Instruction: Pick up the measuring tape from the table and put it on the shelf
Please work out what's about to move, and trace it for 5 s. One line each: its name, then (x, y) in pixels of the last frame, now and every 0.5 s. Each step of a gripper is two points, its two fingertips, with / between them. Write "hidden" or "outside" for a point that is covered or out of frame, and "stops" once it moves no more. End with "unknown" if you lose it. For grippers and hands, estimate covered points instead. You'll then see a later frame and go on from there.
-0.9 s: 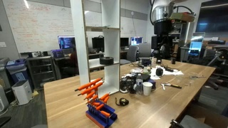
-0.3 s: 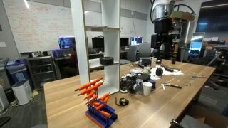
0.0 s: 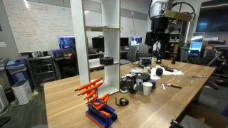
black and yellow measuring tape: (124, 102) (124, 102) (124, 102) (124, 102) (124, 102) (124, 102) (124, 102) (124, 102) (124, 102) (124, 101) (126, 94)
gripper: (162, 52)/(151, 54) (148, 58)/(137, 59) (140, 73)/(129, 74) (137, 78)/(127, 80) (136, 87)/(126, 89) (132, 91)/(123, 93) (129, 96)/(120, 98) (129, 101)/(120, 103) (129, 103)/(120, 105) (127, 102)/(121, 104) (129, 98)/(123, 99)

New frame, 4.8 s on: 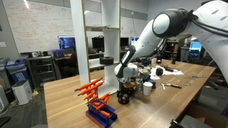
black and yellow measuring tape: (124, 100) (128, 84) (131, 69) (125, 52) (119, 48) (114, 49) (109, 52) (105, 54) (104, 57) stops
gripper: (128, 101)/(121, 102) (132, 90)/(126, 90) (134, 72)/(127, 72) (128, 54)/(121, 52) (122, 53)/(114, 50) (117, 51)/(110, 47) (112, 56)/(105, 53) (108, 56)/(101, 53) (109, 55)/(101, 51) stops

